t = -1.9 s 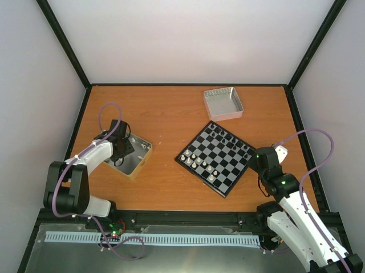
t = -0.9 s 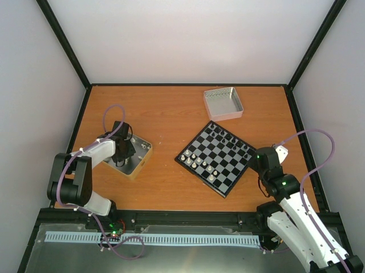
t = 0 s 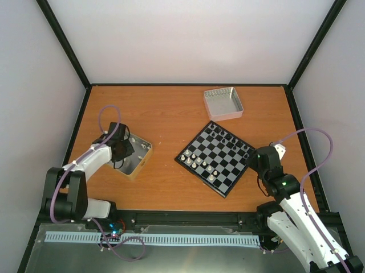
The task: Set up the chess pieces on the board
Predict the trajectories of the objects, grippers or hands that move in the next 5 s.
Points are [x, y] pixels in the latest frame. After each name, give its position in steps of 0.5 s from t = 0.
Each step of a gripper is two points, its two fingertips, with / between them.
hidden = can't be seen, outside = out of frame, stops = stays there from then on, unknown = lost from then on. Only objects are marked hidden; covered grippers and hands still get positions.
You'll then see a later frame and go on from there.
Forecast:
white chess piece: hidden hidden hidden [160, 130] [162, 127] [164, 127] [164, 134] hidden hidden hidden [113, 118]
left gripper: [126, 150]/[125, 153] [132, 135]/[132, 138] [146, 129]/[145, 132] [160, 122]/[159, 125] [162, 121]/[161, 124] [164, 122]/[163, 126] [164, 124]/[163, 129] [158, 121]/[158, 127] [146, 114]/[147, 120] [127, 109]/[129, 115] [115, 110]/[116, 114]
right gripper: [249, 157]/[247, 164] [224, 145]/[229, 159] [208, 143]/[214, 157] [191, 141]/[199, 155] [174, 134]/[183, 148] [163, 129]/[172, 142] [163, 130]/[171, 141] [173, 136]/[179, 148] [185, 142]/[189, 155] [193, 145]/[196, 158] [204, 145]/[206, 157]

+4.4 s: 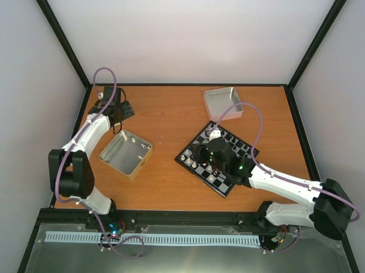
white chess piece: hidden [113, 118] [109, 117] [108, 117] [107, 118] [108, 119] [110, 120] [114, 122] [124, 114] [164, 119] [181, 124]
left gripper: [129, 109]/[131, 115] [117, 110]/[119, 114] [110, 111]/[111, 115] [108, 113]/[109, 117] [107, 115]/[108, 118] [108, 116]/[109, 118] [110, 117]/[111, 119] [115, 118]/[114, 121] [126, 108]/[125, 111] [165, 114]/[164, 117] [182, 118]/[181, 121]
right gripper: [191, 146]/[194, 159] [202, 145]/[204, 157] [205, 142]/[207, 155] [205, 141]/[206, 154] [206, 140]/[207, 153] [207, 140]/[208, 153] [208, 140]/[209, 154] [208, 140]/[210, 155] [206, 140]/[208, 155] [190, 140]/[199, 155] [184, 130]/[192, 144]

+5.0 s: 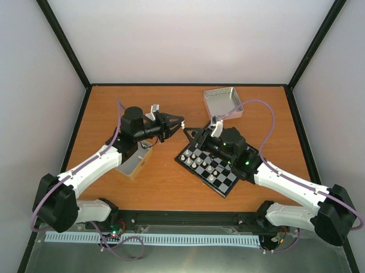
white chess piece: [182, 124] [182, 123] [183, 122] [183, 122] [186, 127] [198, 146] hidden hidden [206, 176] stops
left gripper: [184, 118]/[182, 121] [184, 118]/[182, 121] [184, 118]/[183, 121] [184, 118]/[183, 121] [182, 112]/[178, 125] [167, 123]/[163, 133] [159, 129]/[155, 141] [156, 129]/[152, 142] stops
right gripper: [184, 129]/[191, 143] [181, 122]/[188, 136] [181, 124]/[184, 129] [181, 123]/[183, 127] [186, 130]/[187, 133] [200, 151]/[200, 154] [203, 170]/[201, 168] [205, 173]/[202, 172] stops

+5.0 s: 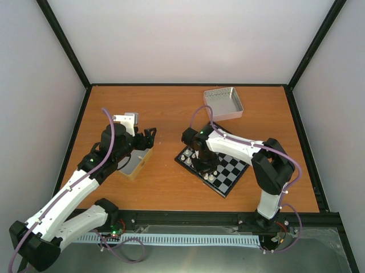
white chess piece: [206, 176] [205, 176] [205, 175] [206, 174] [206, 174] [206, 175] [203, 173] [200, 170] stops
left gripper: [156, 129]/[152, 142] [156, 129]/[152, 142] [156, 129]/[152, 142] [156, 129]/[152, 142] [156, 129]/[152, 142] [157, 130]/[153, 142] [157, 130]/[153, 142] [156, 130]/[152, 142] [150, 132]/[148, 143] [136, 138]/[133, 145] [134, 138]/[131, 144]
right gripper: [207, 173]/[204, 172] [207, 175]/[204, 173] [207, 173]/[204, 172] [207, 171]/[203, 170] [207, 170]/[203, 170] [207, 173]/[204, 173] [204, 172]/[201, 171] [201, 168]/[197, 167] [200, 161]/[194, 159] [207, 162]/[202, 156] [209, 162]/[204, 156]

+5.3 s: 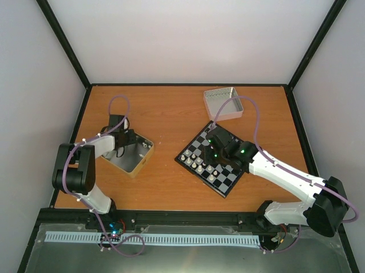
left gripper: [136, 137]/[132, 143] [134, 135]/[131, 140] [134, 136]/[132, 139] [133, 135]/[131, 137] [136, 133]/[134, 135] [169, 137]/[168, 141] [198, 155]/[196, 158] [225, 172]/[222, 174] [224, 176]/[221, 178] [225, 176]/[220, 178] [225, 173]/[219, 177]
right gripper: [209, 162]/[204, 156] [209, 162]/[204, 156] [209, 162]/[204, 156] [209, 162]/[204, 156] [210, 162]/[206, 155] [224, 158]/[222, 149] [241, 160]/[240, 153] [257, 162]/[255, 156] stops

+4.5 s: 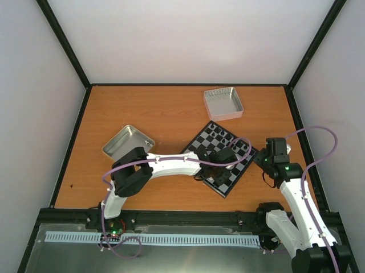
white chess pawn: [147, 142] [147, 142] hidden hidden hidden hidden hidden hidden hidden [193, 146] [194, 146]
left gripper: [225, 176]/[220, 178] [225, 173]/[218, 177] [175, 140]/[170, 146] [149, 140]/[144, 146] [152, 142]/[147, 147] [152, 142]/[149, 145] [151, 141]/[149, 144] [164, 143]/[163, 145] [182, 145]/[181, 147] [192, 145]/[192, 148] [193, 145]/[193, 148]
right gripper: [256, 162]/[255, 156] [256, 162]/[255, 156] [255, 162]/[254, 155] [251, 162]/[250, 155] [250, 160]/[249, 153] [249, 160]/[249, 152] [247, 159]/[247, 152] [232, 155]/[231, 148] [213, 150]/[211, 144] [198, 146]/[195, 142] [195, 146]/[193, 143]

